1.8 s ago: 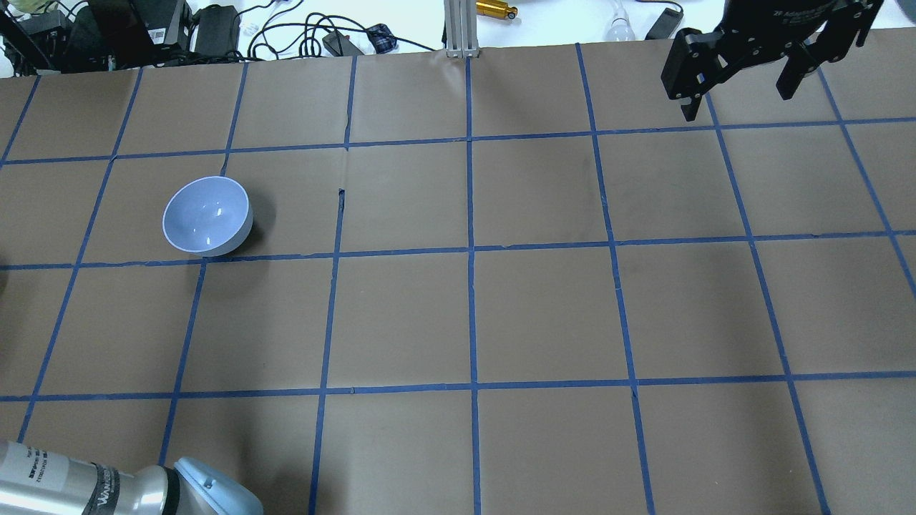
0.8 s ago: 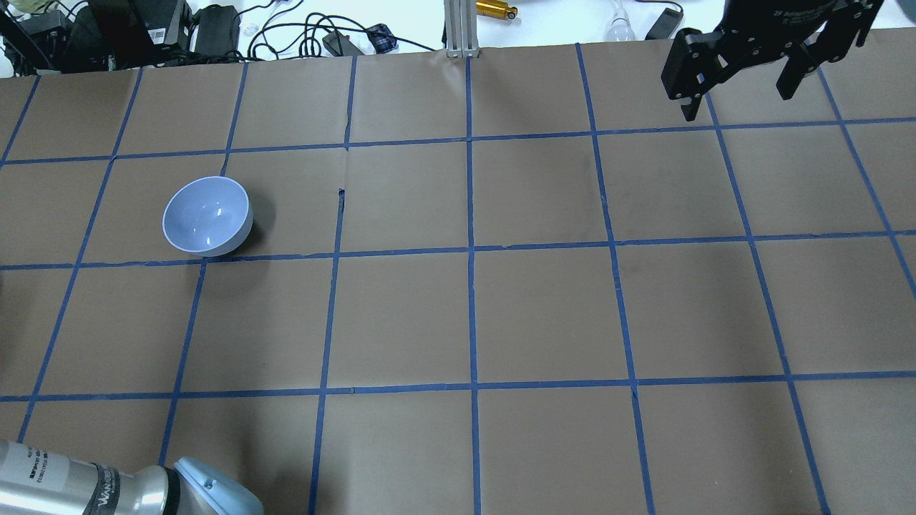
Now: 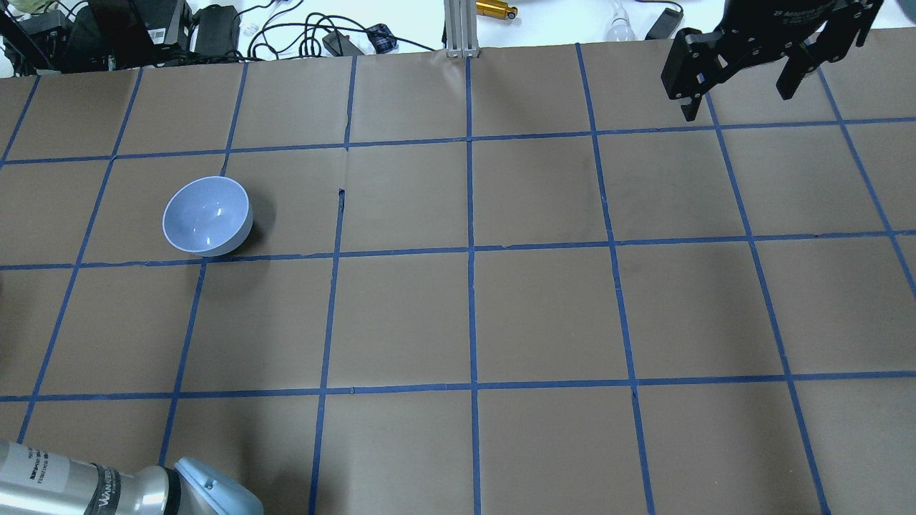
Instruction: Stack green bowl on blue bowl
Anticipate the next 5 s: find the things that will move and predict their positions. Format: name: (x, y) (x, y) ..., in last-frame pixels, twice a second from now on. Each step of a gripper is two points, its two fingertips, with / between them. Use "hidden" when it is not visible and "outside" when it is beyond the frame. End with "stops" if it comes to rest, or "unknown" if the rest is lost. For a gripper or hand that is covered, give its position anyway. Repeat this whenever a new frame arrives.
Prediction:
green bowl: hidden hidden hidden (0, 207) (66, 149) (136, 156) (198, 184) (204, 209) stops
robot's left gripper: outside outside outside outside (39, 189)/(38, 192) (147, 191)/(146, 194) (178, 221)/(177, 223) (174, 216)/(164, 247) (161, 190)/(151, 242) (184, 165)/(198, 215) (216, 168)/(257, 206)

